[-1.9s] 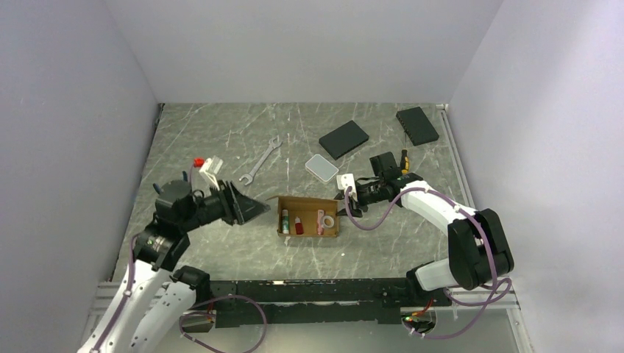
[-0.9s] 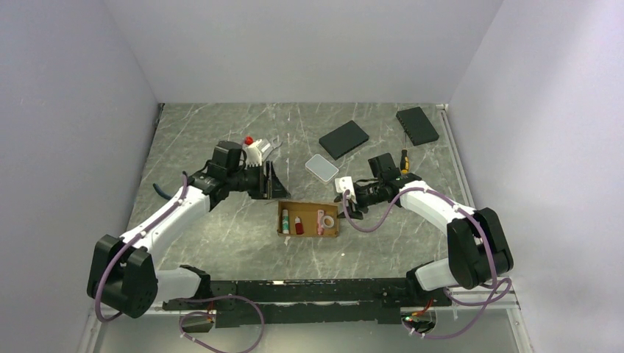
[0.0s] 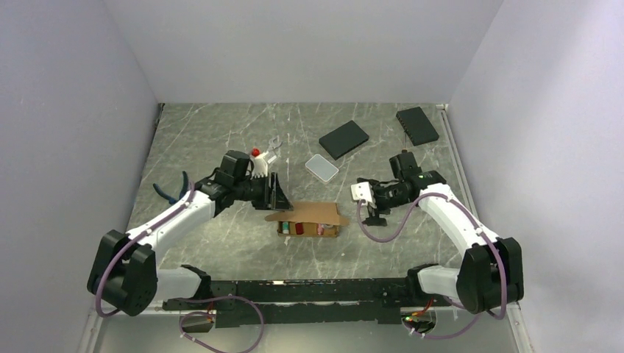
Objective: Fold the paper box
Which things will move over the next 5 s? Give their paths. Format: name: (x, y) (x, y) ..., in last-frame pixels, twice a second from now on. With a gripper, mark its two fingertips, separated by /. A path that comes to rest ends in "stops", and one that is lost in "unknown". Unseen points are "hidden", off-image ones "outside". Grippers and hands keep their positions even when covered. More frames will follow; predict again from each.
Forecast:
brown cardboard box: (308, 219) (308, 223) (308, 224) (308, 224) (308, 224) (308, 224) (308, 224) (308, 224) (310, 226) (314, 231) (315, 231)
robot's left gripper: (286, 208)/(293, 208) (286, 223)/(291, 222) (288, 224)/(293, 223) (282, 214)/(290, 213) (282, 224)/(289, 222) (273, 216)/(285, 213) (260, 227)/(278, 219) (264, 225)/(281, 216) (268, 226)/(283, 216) (274, 229)/(287, 218) (281, 231)/(290, 219)
robot's right gripper: (361, 222)/(356, 198) (339, 202)/(339, 202) (329, 221)/(329, 221) (331, 220)/(331, 220) (331, 221)/(331, 220) (335, 213)/(335, 207) (340, 211)/(347, 204) (335, 215)/(341, 213) stops

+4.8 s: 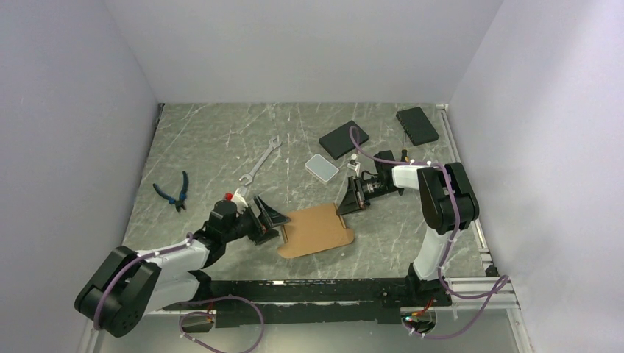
brown cardboard box: (315, 231) (316, 230) (314, 225) (311, 218) (311, 214) (311, 212) (310, 210) (309, 205) (312, 195) (316, 198) (318, 209)
robot's left gripper: (278, 231)/(289, 219) (287, 228)/(292, 222) (284, 227)/(289, 219) (286, 225)/(289, 214) (290, 224)/(292, 211) (292, 223)/(293, 210) (291, 222)/(292, 209) (282, 224)/(285, 202) (258, 220)/(268, 203) (256, 226)/(269, 211) (262, 232)/(275, 216)
robot's right gripper: (337, 212)/(339, 213) (337, 212)/(339, 213) (345, 199)/(352, 191) (339, 233)/(333, 202) (329, 233)/(323, 204) (325, 225)/(320, 201) (324, 217)/(321, 201) (325, 212)/(326, 196) (325, 206)/(329, 190) (322, 208)/(326, 200) (320, 214)/(324, 214)

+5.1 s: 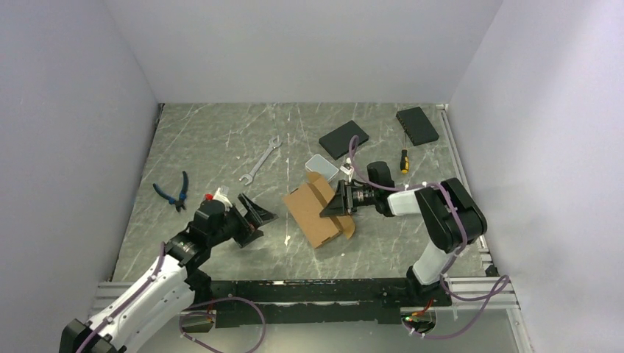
robot's left gripper: (263, 232)/(276, 216) (272, 222)/(288, 209) (297, 199)/(310, 193) (310, 199)/(322, 195) (310, 199)/(323, 194) (302, 191)/(314, 187) (285, 225)/(291, 222) (280, 218)/(286, 216) (271, 212)/(285, 207) (282, 214)/(298, 209) (287, 211)/(301, 206)
robot's right gripper: (320, 214)/(324, 214) (322, 212)/(327, 215) (324, 212)/(331, 215) (326, 206)/(336, 207) (335, 198)/(348, 194) (343, 193)/(346, 191) (335, 208)/(335, 208) (325, 220)/(325, 219) (332, 199)/(334, 196) (330, 215)/(330, 215) (321, 219)/(321, 218)

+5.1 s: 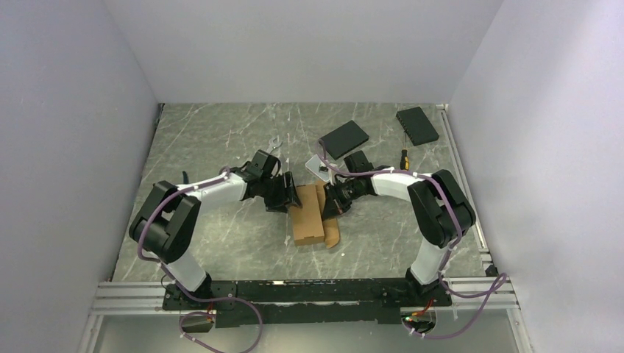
robot's left gripper: (287, 210)/(300, 206) (271, 198)/(292, 193) (263, 217)/(282, 210) (270, 221)/(286, 214) (275, 219)/(289, 212) (277, 223)/(291, 216) stops
robot's right gripper: (321, 218)/(322, 218) (336, 215)/(339, 189) (342, 256)/(332, 236) (334, 249)/(329, 239) (331, 249)/(328, 244) (330, 246)/(329, 245) (327, 240)/(327, 240) (325, 233)/(325, 233) stops

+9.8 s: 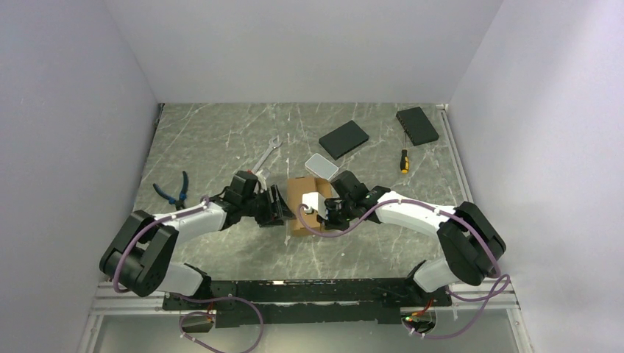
robot's right gripper: (325, 227)/(325, 227) (326, 229)/(326, 229) (326, 227)/(326, 227) (326, 228)/(326, 228) (325, 227)/(325, 227) (322, 229)/(323, 226) (328, 230)/(328, 217) (328, 231)/(328, 229) (325, 233)/(325, 233) (328, 229)/(328, 220) (342, 187)/(344, 184)

